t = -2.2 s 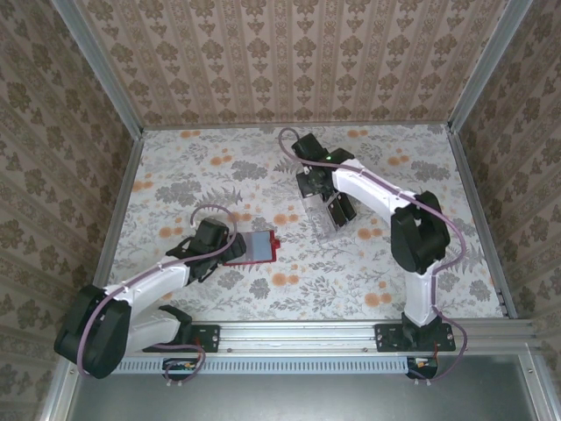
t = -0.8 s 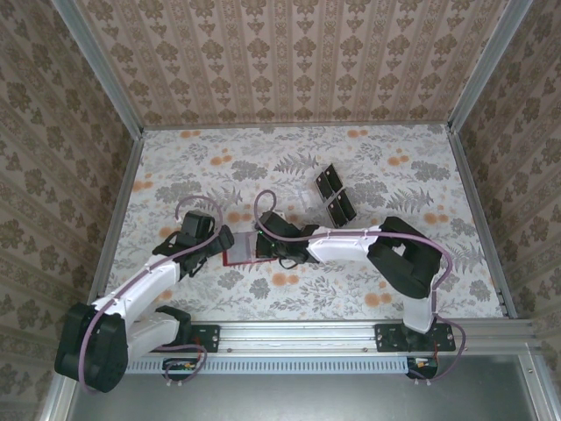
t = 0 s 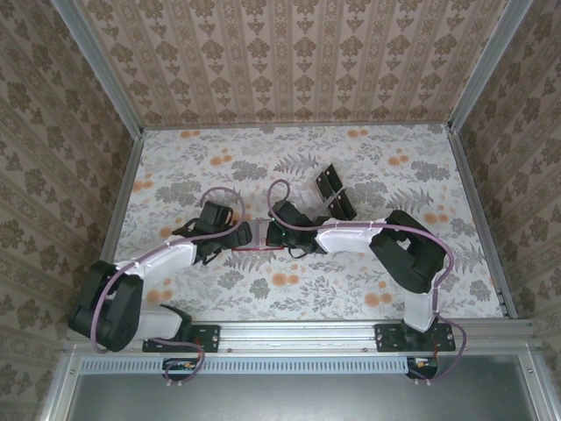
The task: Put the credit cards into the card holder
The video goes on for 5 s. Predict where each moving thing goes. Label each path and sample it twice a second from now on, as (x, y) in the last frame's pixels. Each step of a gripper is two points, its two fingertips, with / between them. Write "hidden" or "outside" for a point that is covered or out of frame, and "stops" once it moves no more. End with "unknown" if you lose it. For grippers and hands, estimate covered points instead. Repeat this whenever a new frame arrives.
white credit card: (266, 232) (267, 232) (269, 231) (263, 225) (261, 225) (262, 226) (265, 224) (268, 221) (263, 225) (261, 227) (261, 230)
robot's right gripper: (271, 235)/(272, 235) (272, 235)/(272, 235) (274, 231)/(275, 232) (267, 224)/(267, 224) (265, 227)/(265, 227) (263, 231)/(263, 231) (264, 234)/(264, 234) (273, 223)/(273, 223) (269, 226)/(269, 226) (264, 228)/(264, 229) (267, 233)/(267, 233)

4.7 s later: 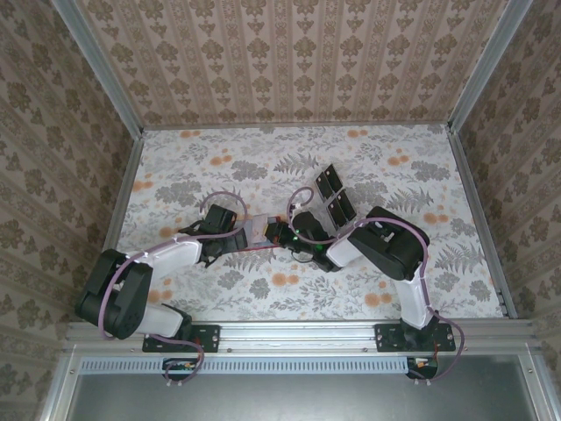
white credit card: (260, 228) (261, 231) (259, 233) (255, 233) (253, 234) (252, 235) (251, 236) (248, 236) (246, 237) stops
robot's left gripper: (209, 245)/(238, 239) (209, 245)/(238, 239) (209, 245)/(238, 239) (209, 245)/(238, 239) (206, 247)/(236, 240) (198, 248)/(227, 239) (197, 252)/(226, 243) (197, 252)/(226, 243) (197, 252)/(226, 243) (196, 250)/(225, 241) (191, 251)/(220, 241)
robot's right gripper: (265, 230)/(265, 230) (266, 234)/(267, 234) (264, 235)/(265, 235) (259, 235)/(260, 235) (258, 228)/(268, 233) (267, 224)/(268, 224) (268, 231)/(269, 231) (261, 233)/(261, 233) (254, 234)/(255, 234) (254, 233)/(264, 233) (262, 230)/(262, 230)

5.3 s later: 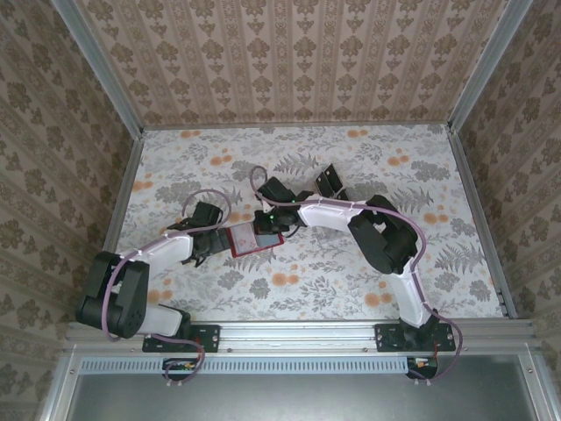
robot's left gripper: (191, 252)/(220, 242) (192, 252)/(220, 242) (193, 252)/(221, 242) (190, 241)/(219, 229) (203, 232)/(230, 220) (215, 236)/(239, 224) (218, 237)/(242, 226) (224, 234)/(247, 222) (245, 226)/(267, 217) (254, 231)/(277, 223) (252, 230)/(276, 221)
robot's right gripper: (256, 230)/(257, 230) (250, 236)/(251, 236) (248, 238)/(248, 238) (243, 230)/(252, 231) (265, 225)/(281, 223) (279, 230)/(280, 229) (279, 233)/(280, 232) (277, 233)/(278, 233) (274, 232)/(281, 231) (294, 217)/(305, 219) (290, 226)/(291, 226)

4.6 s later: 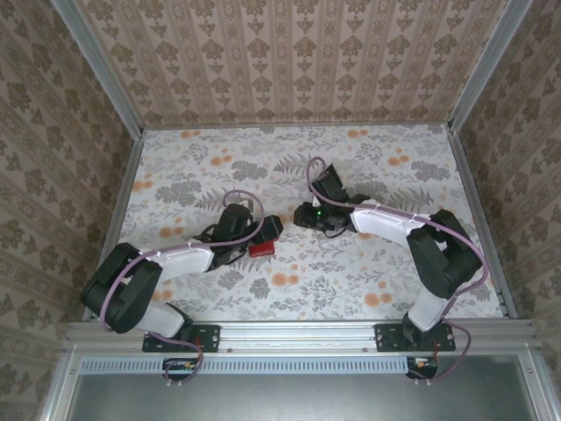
robot's left gripper: (255, 232)/(278, 224) (248, 226)/(271, 216) (217, 223)/(242, 212) (212, 231)/(240, 224) (215, 228)/(244, 223) (223, 229)/(251, 226) stops
robot's right gripper: (297, 219)/(306, 221) (283, 227)/(284, 228) (269, 231)/(270, 231) (266, 243)/(266, 243) (265, 245)/(266, 245) (265, 245)/(266, 245) (265, 244)/(266, 244) (270, 219)/(279, 219) (270, 226)/(280, 225) (275, 228)/(280, 227) (275, 228)/(281, 227)

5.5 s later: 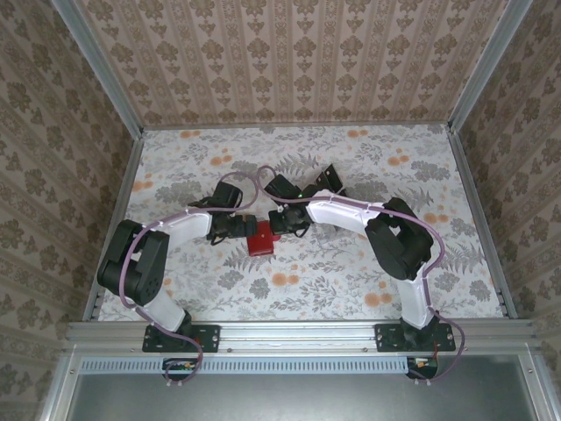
robot's right gripper: (279, 229)/(280, 228) (271, 228)/(271, 228) (265, 229)/(265, 229) (263, 234)/(264, 234) (263, 232)/(264, 232) (263, 230)/(264, 230) (262, 231)/(263, 231) (261, 233)/(262, 233) (262, 234)/(262, 234) stops

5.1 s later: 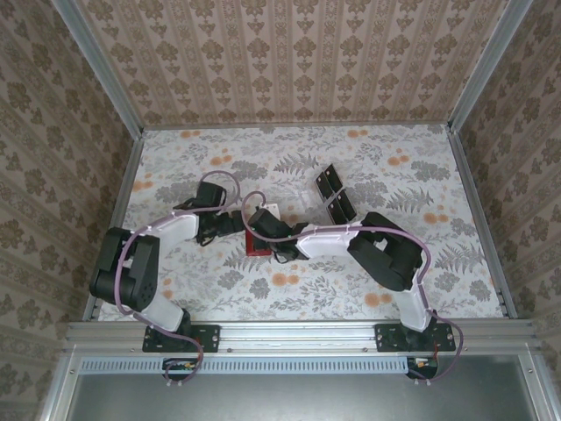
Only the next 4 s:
robot's left gripper: (210, 233)/(238, 225) (206, 237)/(234, 229) (202, 237)/(230, 229) (193, 223)/(221, 212) (181, 203)/(210, 194) (162, 201)/(193, 198) (167, 204)/(197, 202) (169, 199)/(199, 198) (169, 199)/(199, 198)
robot's right gripper: (262, 238)/(263, 238) (259, 236)/(262, 236) (250, 238)/(261, 235) (250, 210)/(270, 206) (333, 170)/(364, 175) (391, 182)/(422, 194) (392, 192)/(424, 201) (387, 190)/(418, 196) (376, 195)/(406, 196)

